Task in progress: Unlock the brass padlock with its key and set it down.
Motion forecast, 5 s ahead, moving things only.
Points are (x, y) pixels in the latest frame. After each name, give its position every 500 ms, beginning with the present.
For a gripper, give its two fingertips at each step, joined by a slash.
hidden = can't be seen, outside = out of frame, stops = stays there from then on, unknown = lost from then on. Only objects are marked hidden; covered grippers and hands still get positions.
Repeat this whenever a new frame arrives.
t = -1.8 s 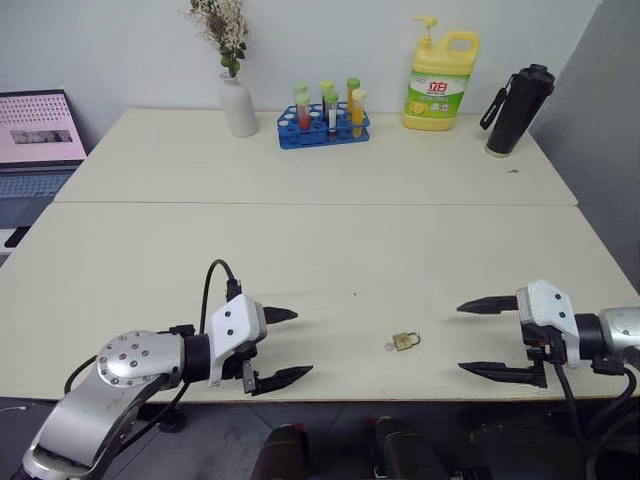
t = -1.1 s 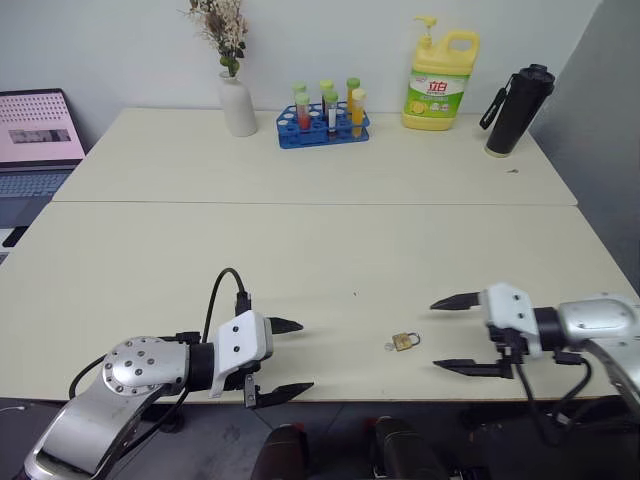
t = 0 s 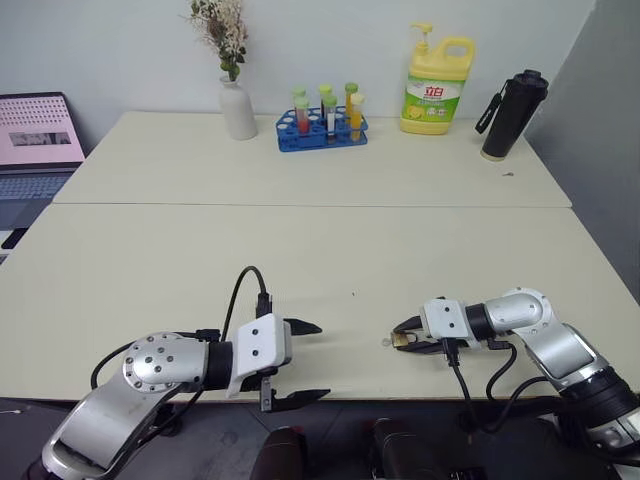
brass padlock: (403, 340) (407, 284) (396, 240) (384, 227) (380, 228) stops
small silver key: (388, 342) (392, 283) (382, 237) (371, 224) (367, 225) (368, 227) stops
left gripper: (323, 331)/(331, 390) (313, 284)/(332, 329) (325, 237)/(349, 271) (346, 211)/(368, 242) (359, 214)/(370, 229) (366, 221)/(370, 227) (363, 222)/(368, 230) (359, 228)/(366, 238) (361, 228)/(367, 234) stops
right gripper: (393, 331)/(396, 348) (399, 275)/(398, 289) (391, 231)/(389, 245) (380, 217)/(378, 232) (376, 217)/(374, 234) stops

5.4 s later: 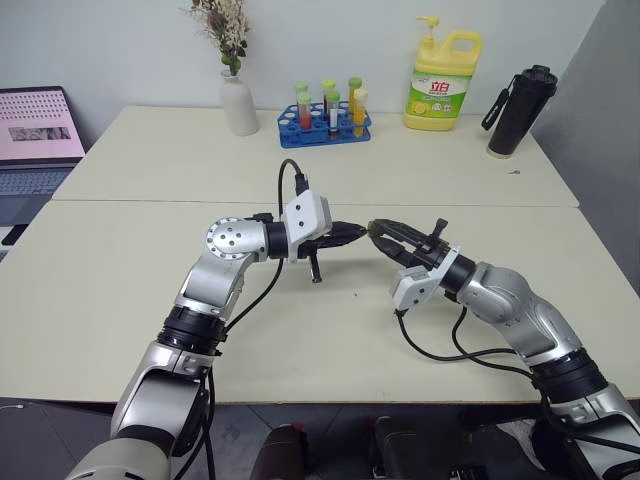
brass padlock: (378, 231) (378, 231) (376, 231) (377, 230) (375, 227) (369, 236) (366, 249) (365, 259) (364, 264) (364, 274) (363, 288)
left gripper: (365, 228)/(367, 232) (364, 227)/(372, 238) (363, 225)/(378, 245) (372, 225)/(380, 236) (372, 226)/(377, 234) (366, 235)/(371, 243) (363, 247)/(368, 256) (362, 254)/(367, 265) (361, 258)/(366, 269) (362, 269)/(367, 279) (362, 285)/(366, 292)
right gripper: (374, 220)/(371, 237) (374, 220)/(370, 237) (372, 220)/(369, 238) (370, 221)/(369, 239) (383, 222)/(372, 255) (394, 241)/(384, 266) (386, 250)/(383, 258) (376, 253)/(375, 257) (373, 261)/(373, 265) (384, 268)/(379, 290) (397, 274)/(383, 322)

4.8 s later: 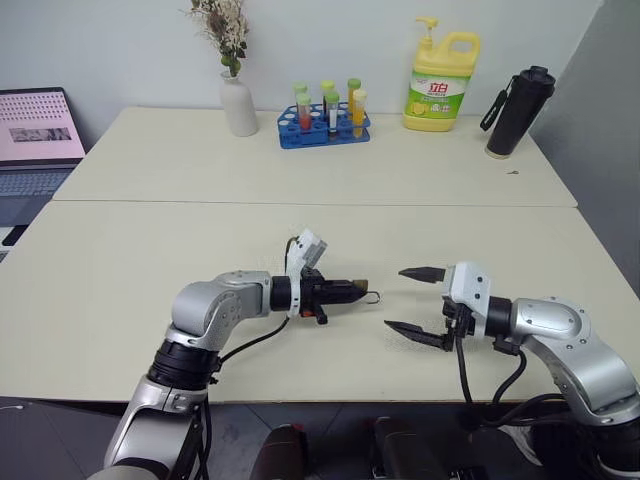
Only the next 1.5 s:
brass padlock: (365, 289) (361, 287) (351, 289) (353, 290)
left gripper: (363, 285)/(367, 293) (360, 284)/(364, 290) (338, 247)/(359, 263) (283, 249)/(302, 278)

